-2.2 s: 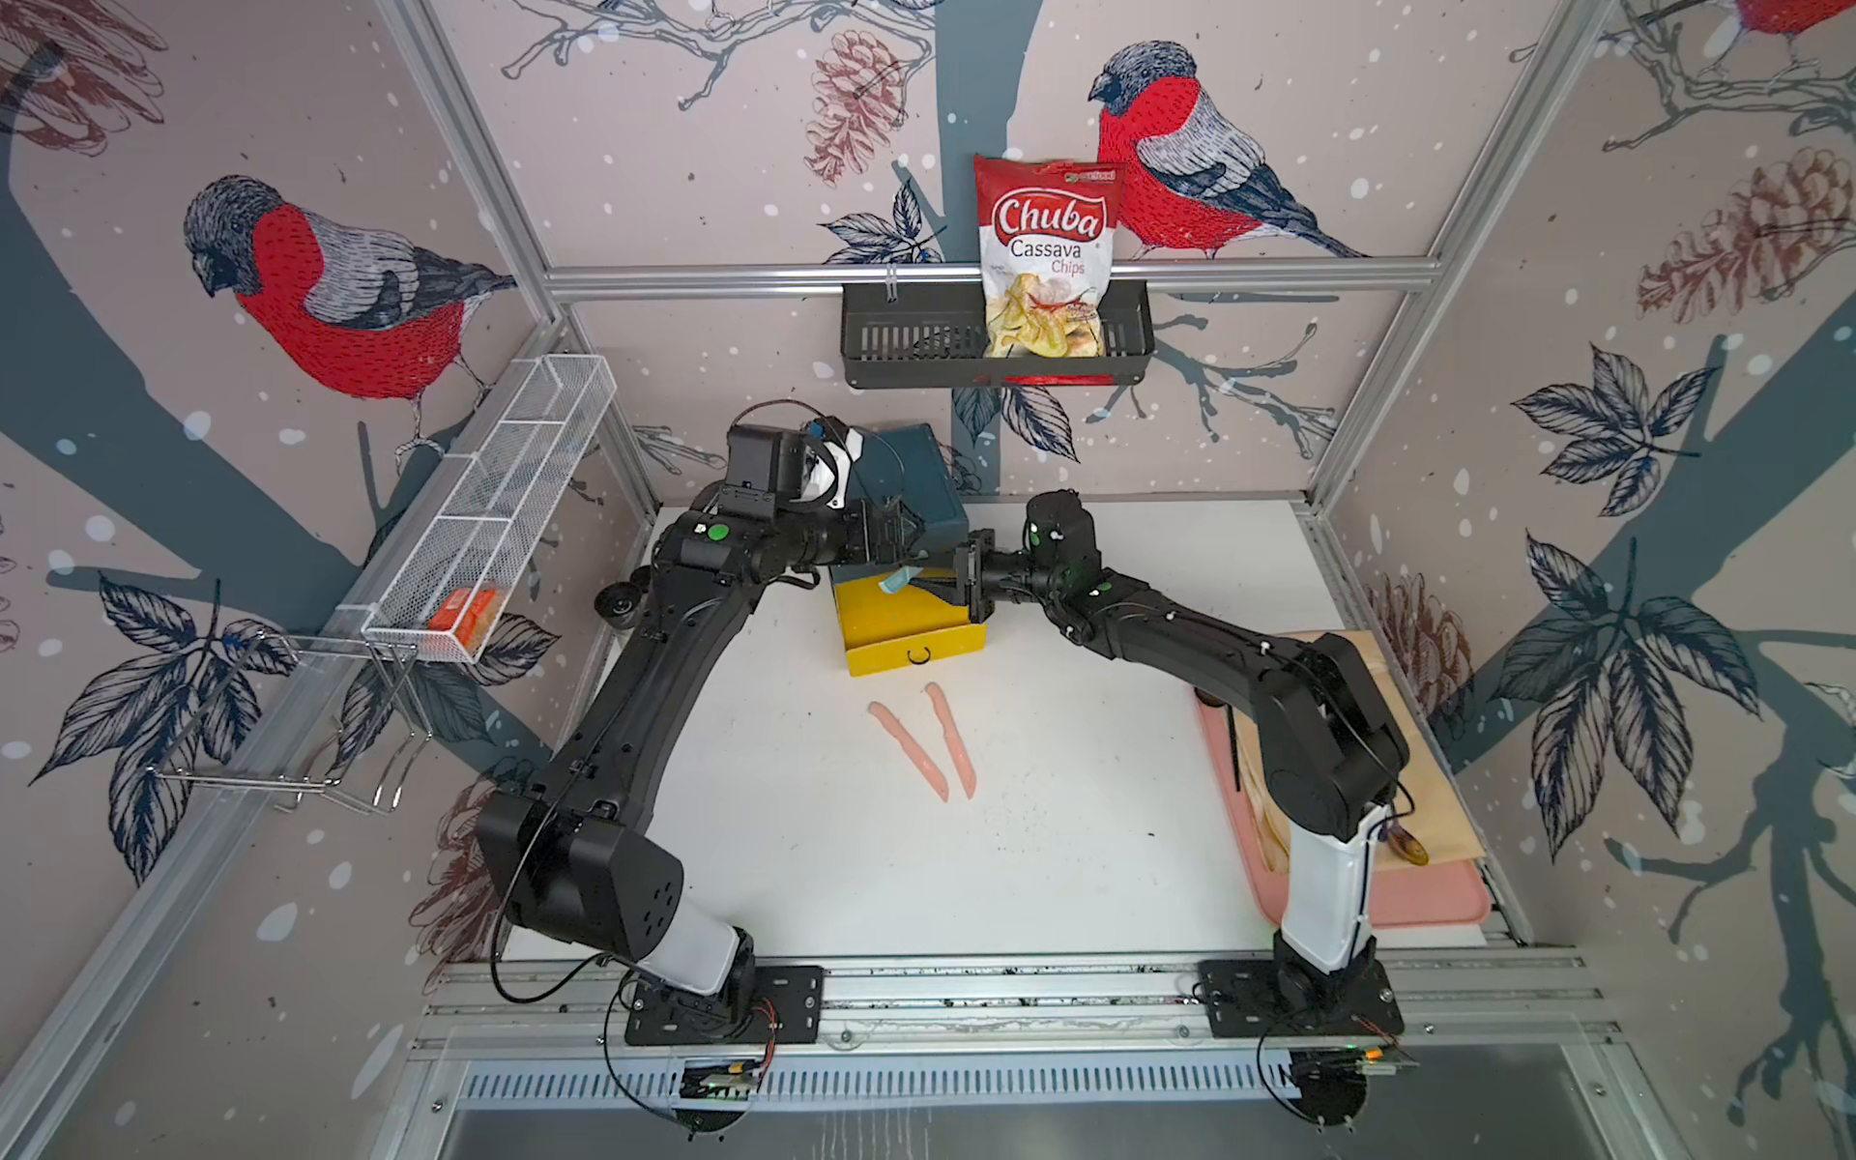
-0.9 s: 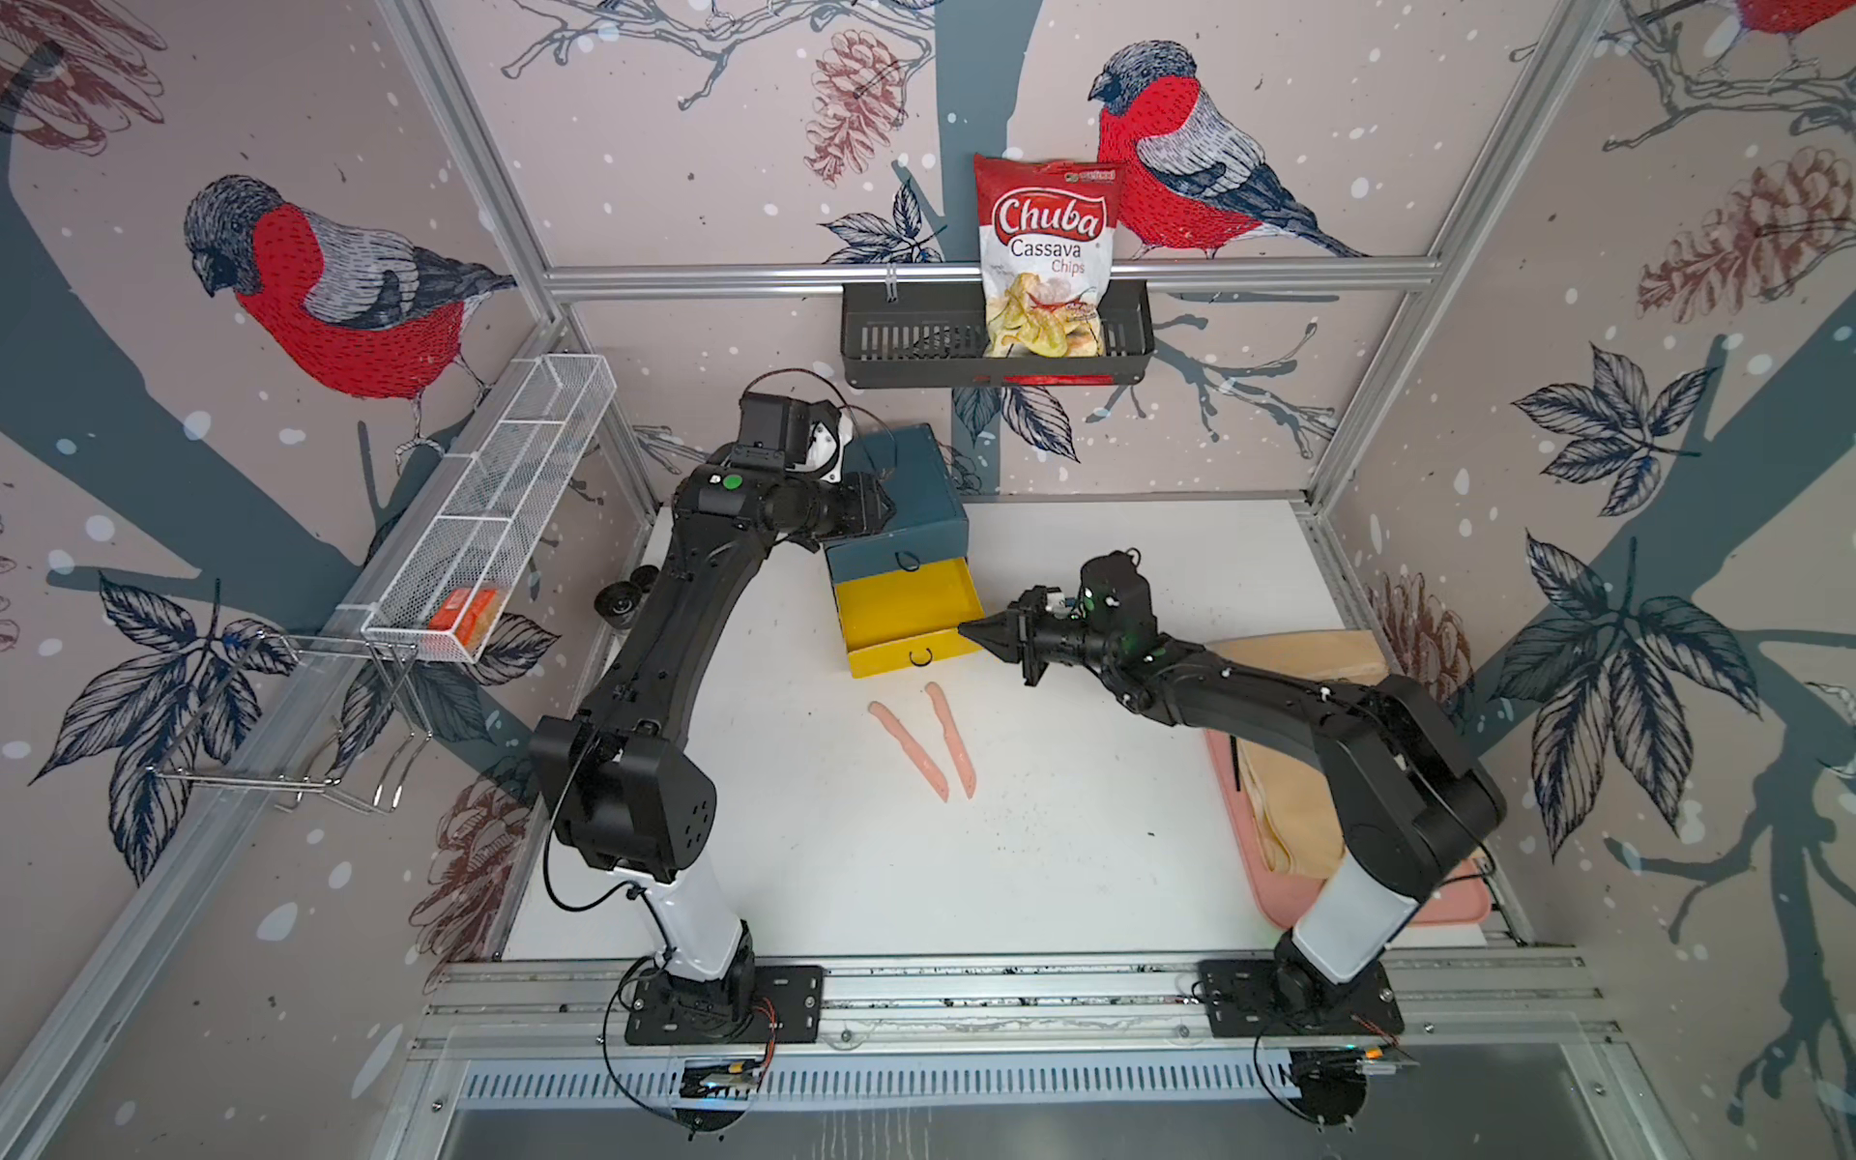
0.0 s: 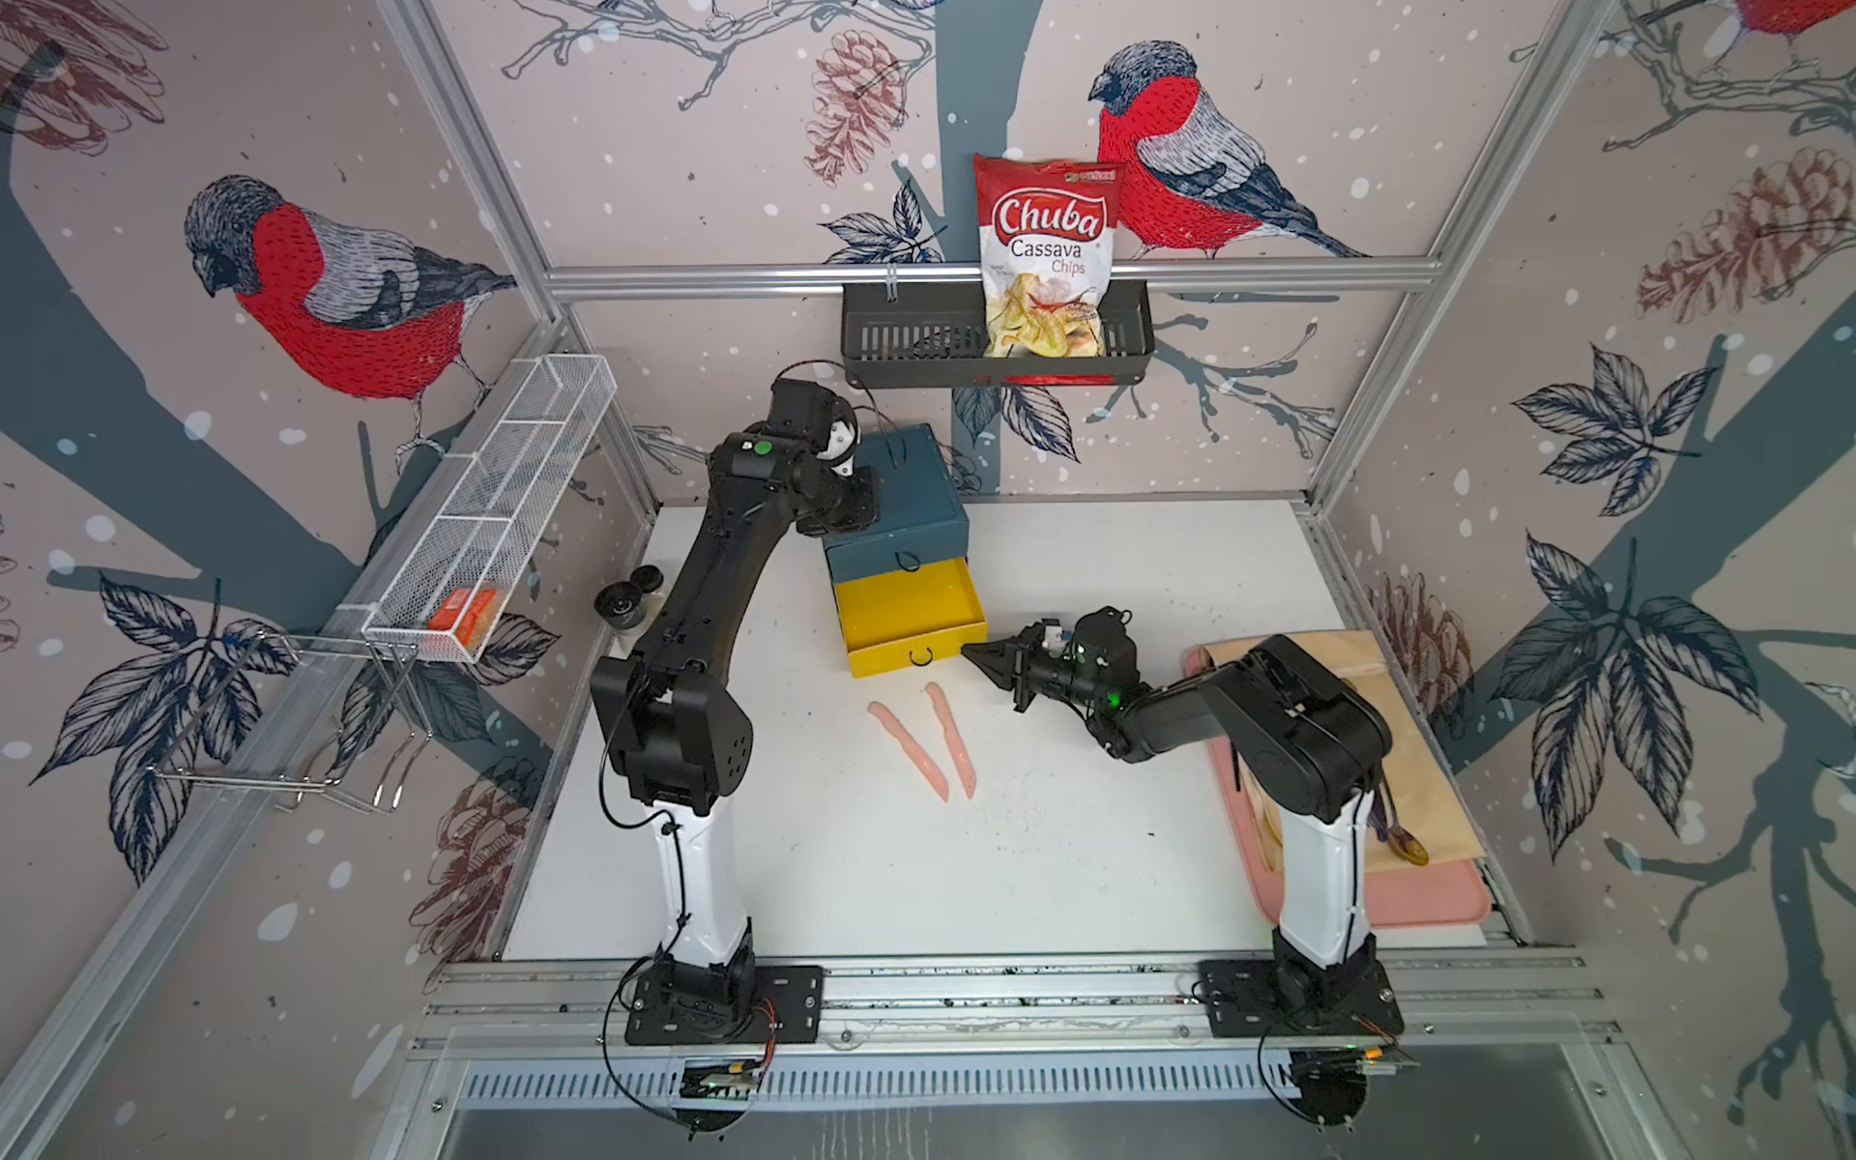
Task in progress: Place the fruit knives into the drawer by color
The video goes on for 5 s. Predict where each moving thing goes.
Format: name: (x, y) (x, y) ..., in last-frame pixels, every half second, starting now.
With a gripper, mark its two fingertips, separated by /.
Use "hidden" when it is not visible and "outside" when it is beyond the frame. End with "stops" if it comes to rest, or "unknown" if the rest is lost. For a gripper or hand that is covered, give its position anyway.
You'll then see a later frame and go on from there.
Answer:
yellow drawer: (908, 612) (900, 585) (896, 564) stops
yellow drawer: hidden hidden (896, 593) (899, 586) (899, 586) (899, 586) (903, 594) (922, 623) stops
robot's left gripper: (874, 516)/(876, 515) (878, 516)/(880, 515) (881, 515)/(882, 515) (887, 513)/(888, 513) (891, 511)/(893, 511) (891, 510)/(893, 510) (888, 510)/(890, 509) (891, 510)/(893, 509) (888, 509)/(897, 507) (858, 522)/(912, 510) (827, 643)/(889, 626)
robot's right gripper: (964, 648)/(964, 649) (963, 601)/(963, 602) (959, 579)/(959, 580) (967, 572)/(967, 573) (932, 603)/(933, 630) (918, 598)/(918, 613) (925, 613)/(925, 616) (950, 646)/(950, 649) (958, 632)/(959, 662) (953, 625)/(965, 654) (939, 698)/(974, 702)

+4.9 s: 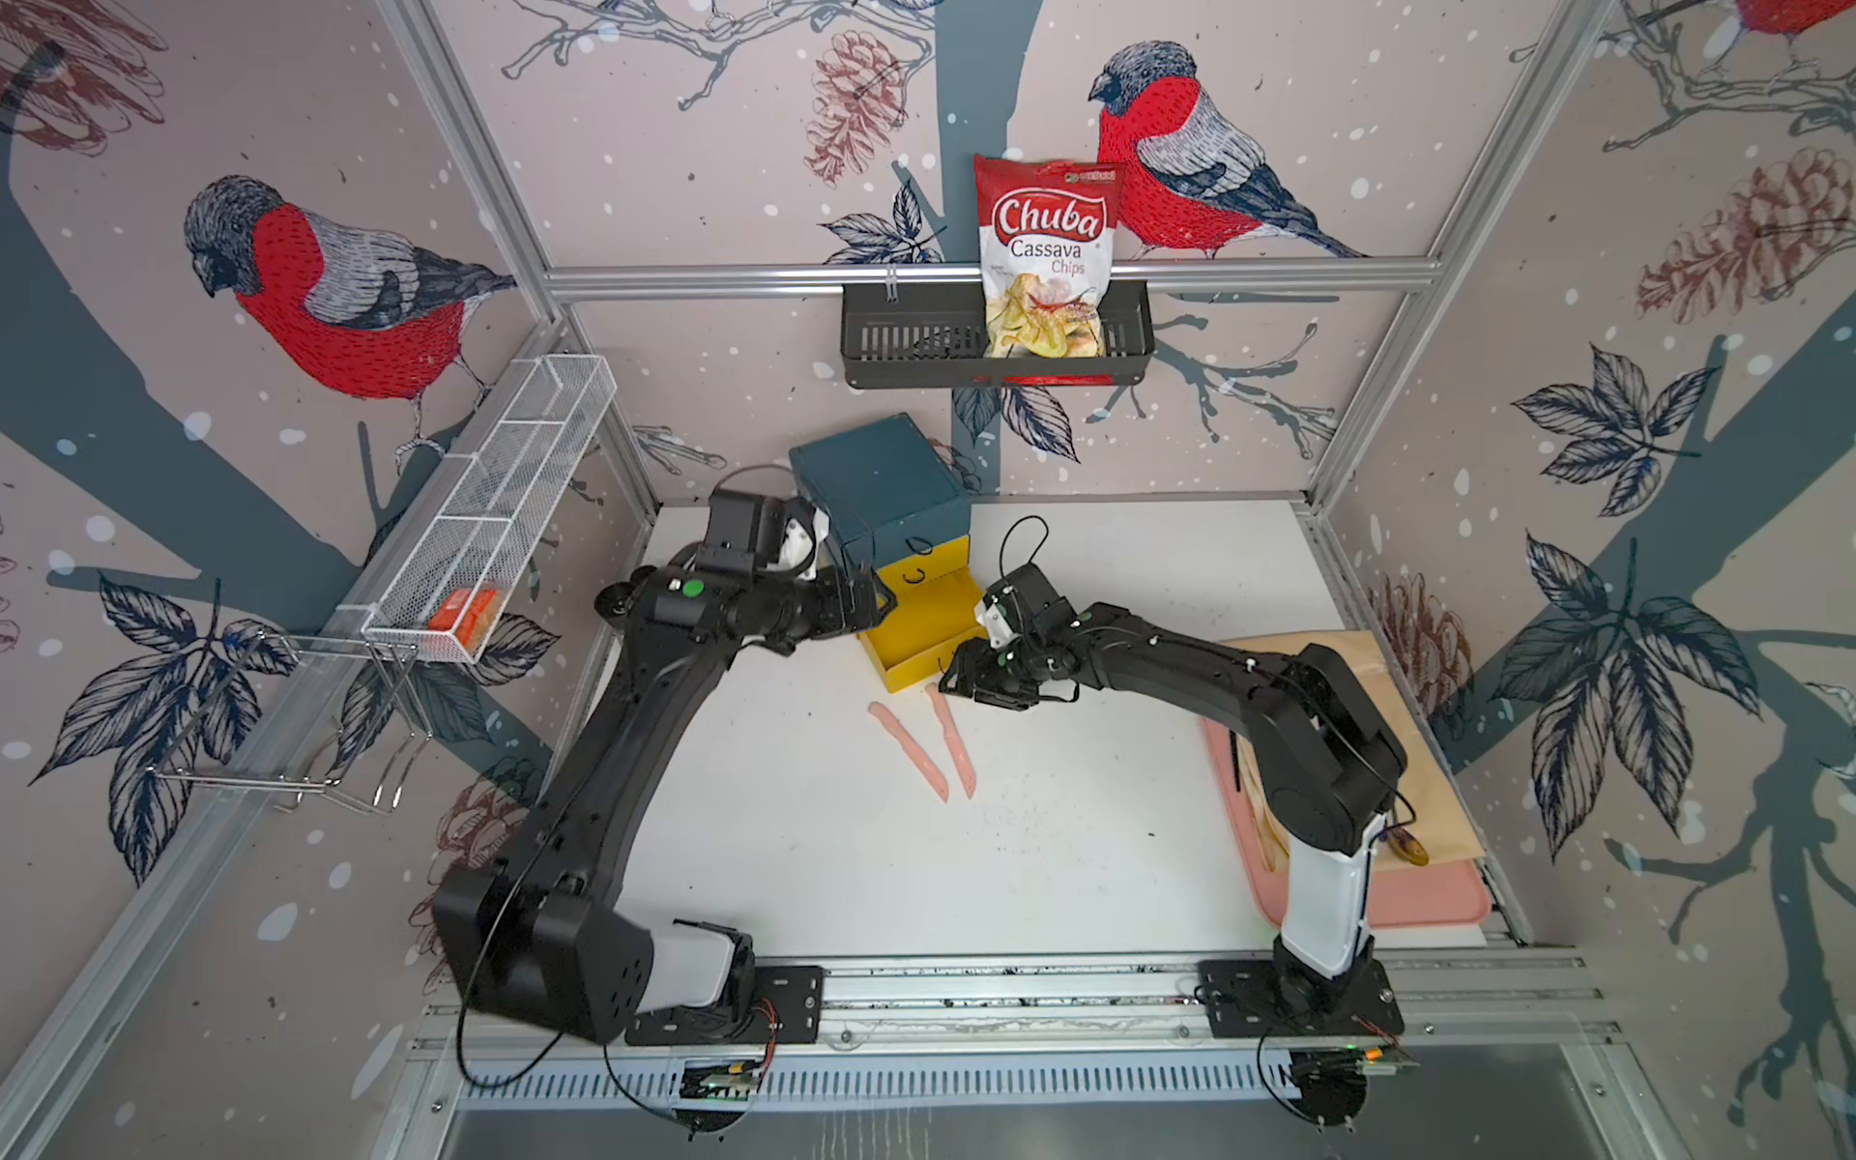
pink fruit knife: (951, 737) (951, 737) (951, 737) (959, 735) (977, 721) (973, 674) (949, 638) stops
robot's left gripper: (831, 617)/(894, 601) (827, 710)/(884, 689) (830, 729)/(885, 707) (831, 726)/(887, 704) (834, 698)/(891, 676) (848, 629)/(903, 609) (857, 589)/(912, 570) (858, 575)/(913, 556) (850, 591)/(905, 574) (821, 662)/(880, 645) (808, 713)/(867, 692)
robot's right gripper: (941, 687)/(973, 696) (937, 721)/(970, 713) (939, 728)/(963, 720) (947, 725)/(954, 723) (970, 712)/(978, 710) (965, 639)/(973, 641) (942, 619)/(947, 626) (935, 598)/(947, 622) (928, 584)/(943, 606) (904, 710)/(930, 709) (896, 764)/(921, 750)

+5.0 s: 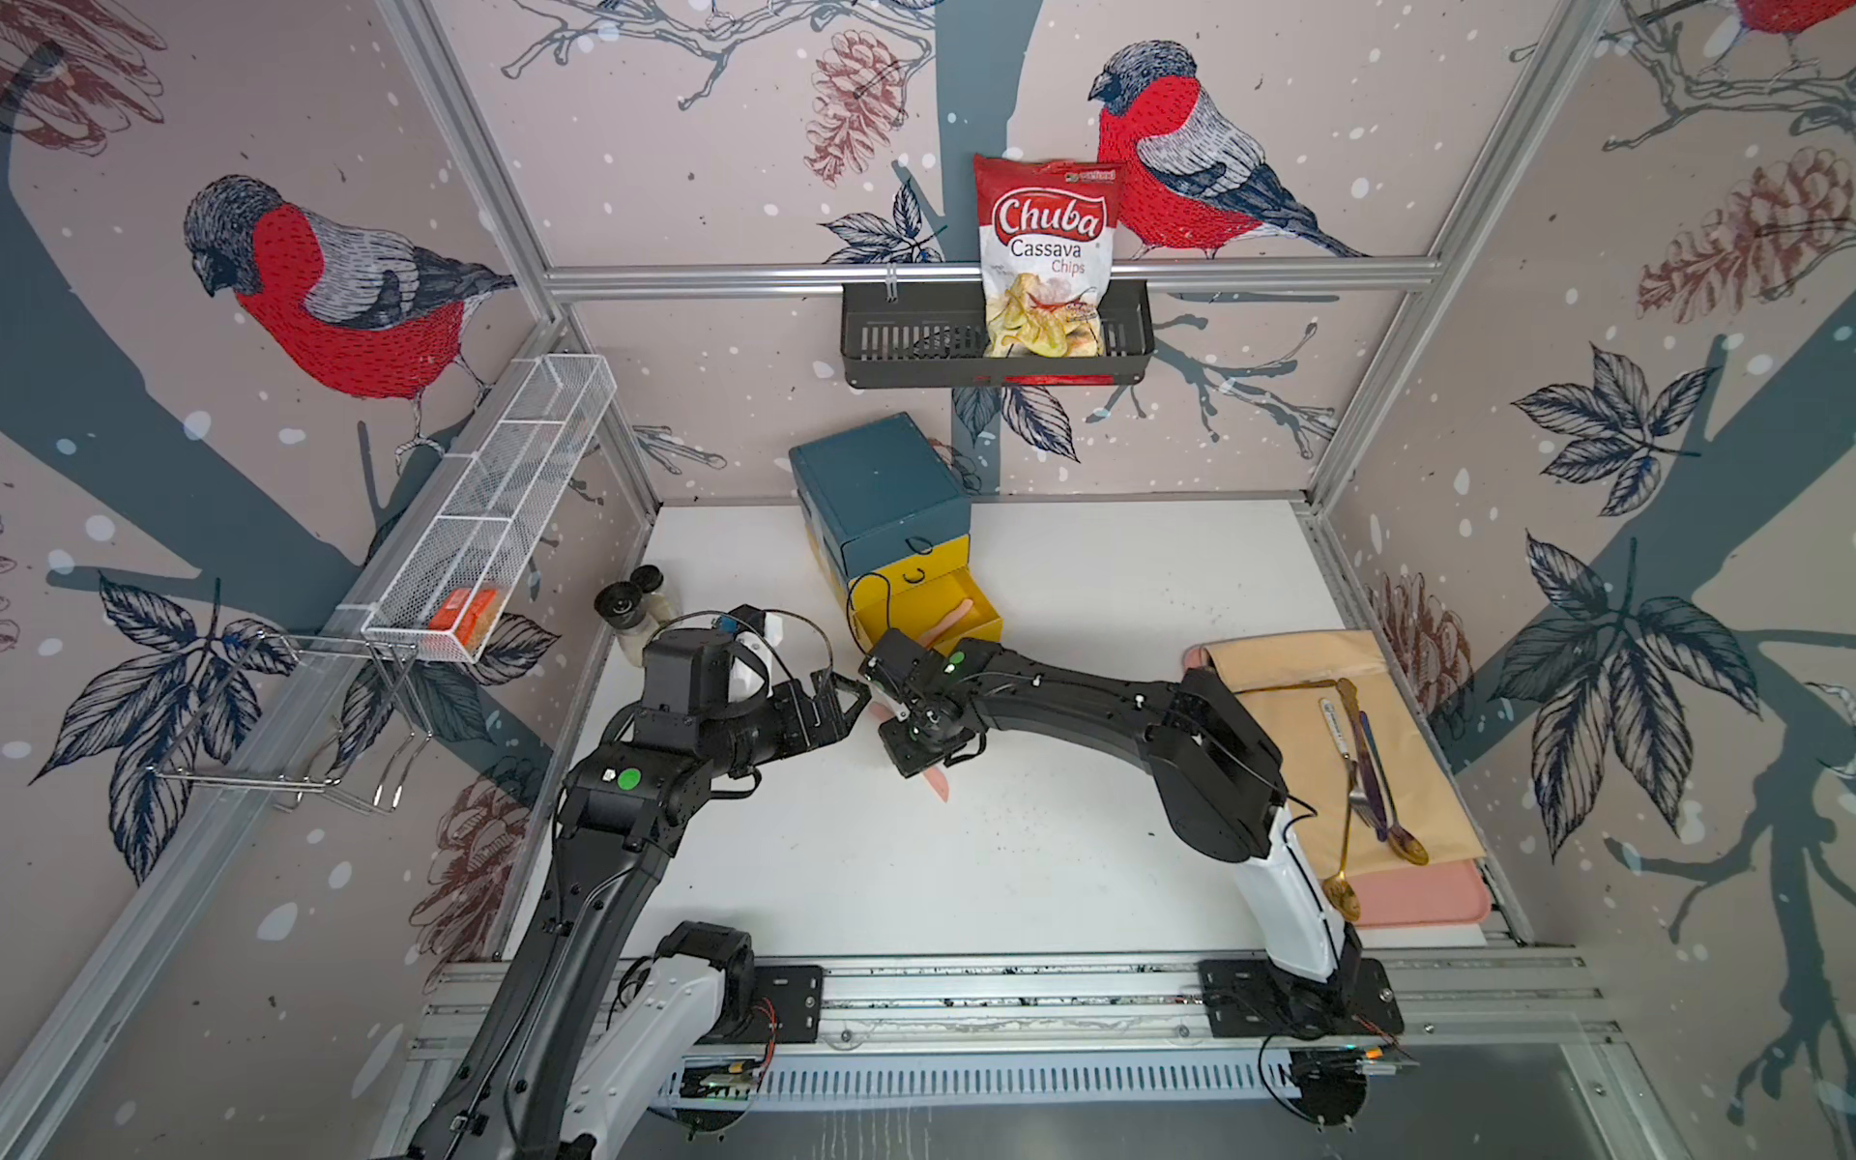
pink fruit knife: (911, 748) (911, 748) (920, 753) (943, 763) (964, 773) (970, 770) (979, 749) (990, 700) (960, 641) (933, 631) (924, 626)
robot's left gripper: (808, 713)/(867, 692) (810, 715)/(869, 694) (812, 713)/(871, 691) (812, 708)/(872, 688) (830, 712)/(885, 695) (833, 717)/(887, 701) (836, 706)/(889, 689) (848, 672)/(898, 654) (857, 609)/(908, 593) (862, 579)/(914, 564) (860, 505)/(902, 491)
robot's right gripper: (896, 764)/(921, 750) (898, 754)/(920, 740) (902, 756)/(916, 747) (926, 761)/(935, 756) (951, 780)/(972, 768) (962, 774)/(967, 772) (979, 761)/(988, 756) (990, 697)/(1001, 696) (950, 637)/(958, 644) (930, 605)/(939, 623) (949, 606)/(950, 608)

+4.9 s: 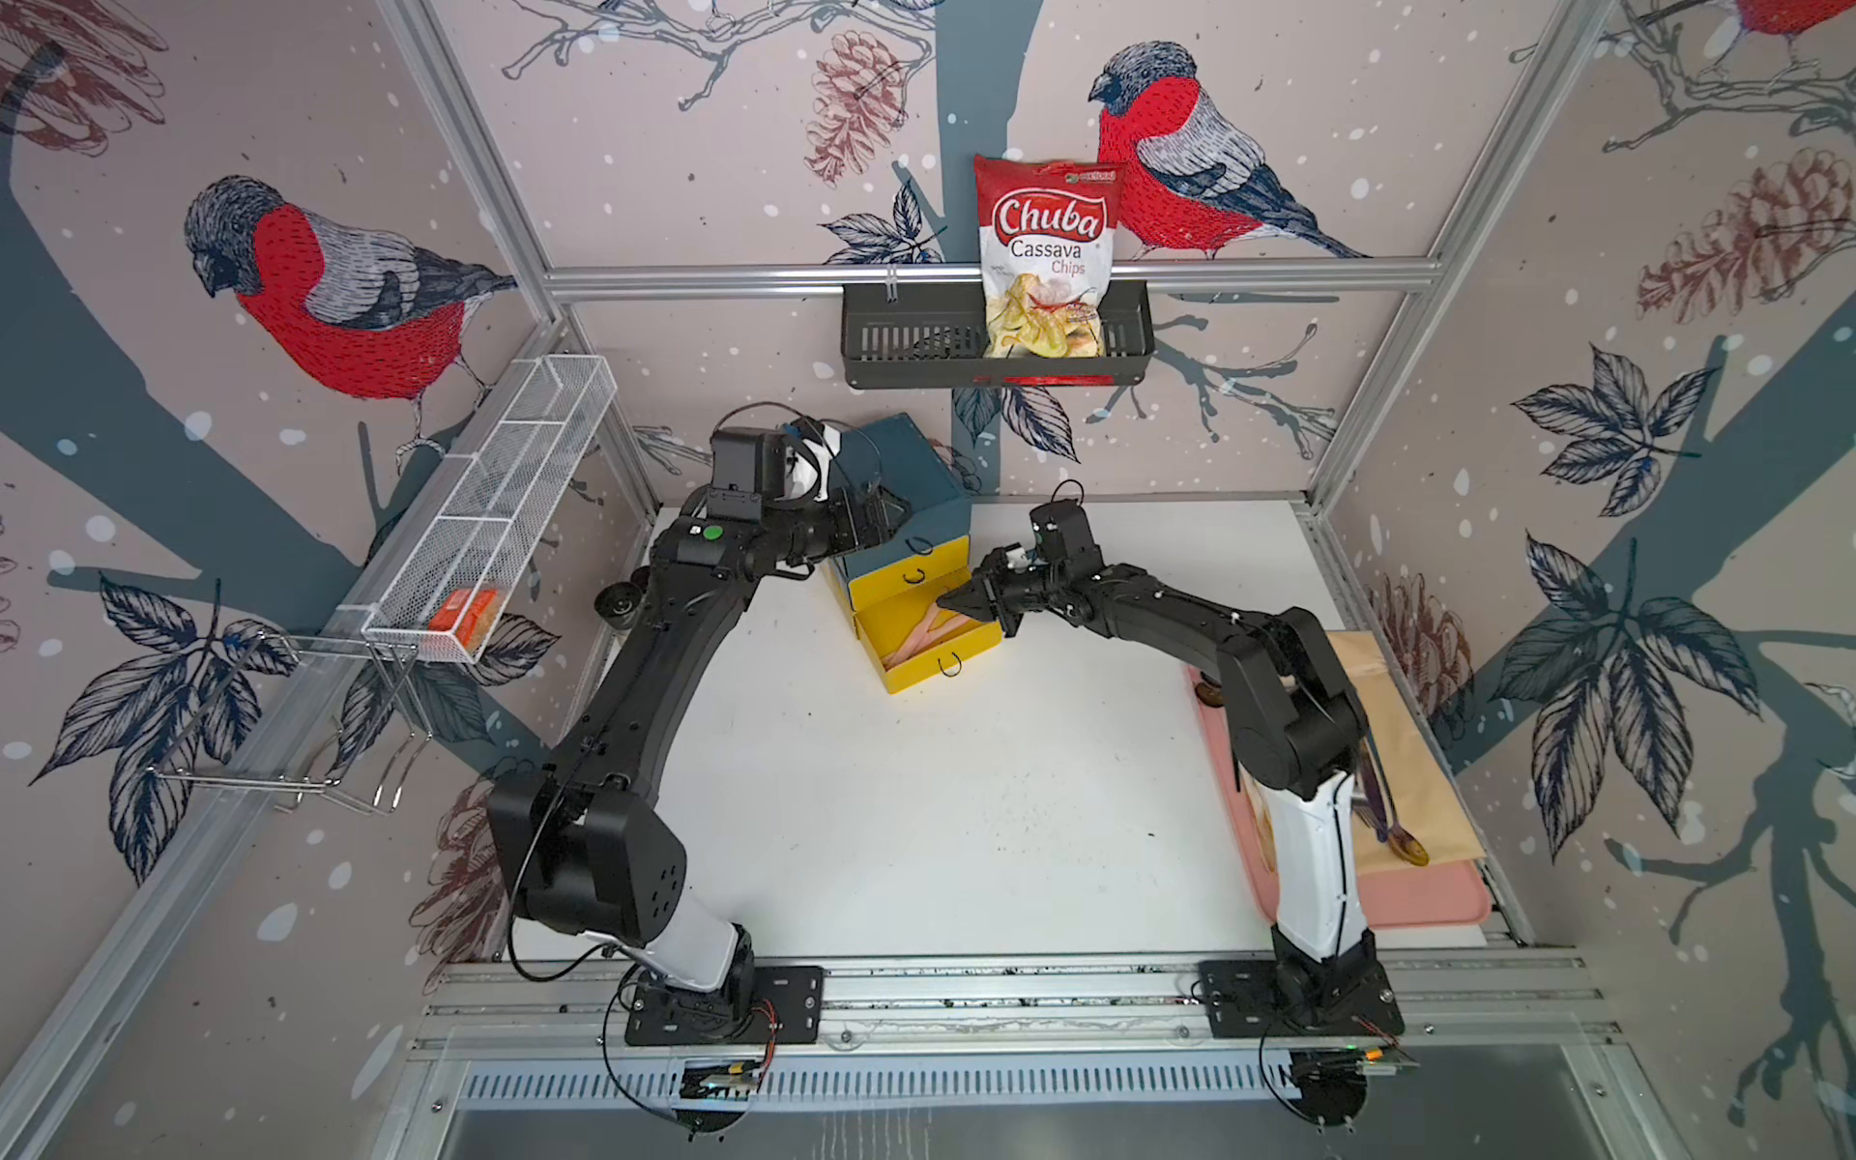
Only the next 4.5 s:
yellow drawer: (925, 629) (925, 629) (920, 620) (905, 597) stops
robot's left gripper: (860, 525)/(910, 509) (880, 473)/(882, 473) (881, 501)/(883, 501) (887, 499)/(889, 498) (889, 499)/(891, 498) (847, 513)/(891, 505) (743, 619)/(815, 611) (727, 664)/(799, 659) (697, 662)/(769, 648) (706, 656)/(778, 645)
robot's right gripper: (938, 600)/(938, 601) (987, 651)/(987, 652) (974, 633)/(974, 634) (945, 606)/(945, 607) (933, 597)/(933, 598) (959, 545)/(967, 591) (1133, 556)/(1177, 590) (1194, 658)/(1264, 668) (1239, 646)/(1311, 665) (1246, 640)/(1319, 662)

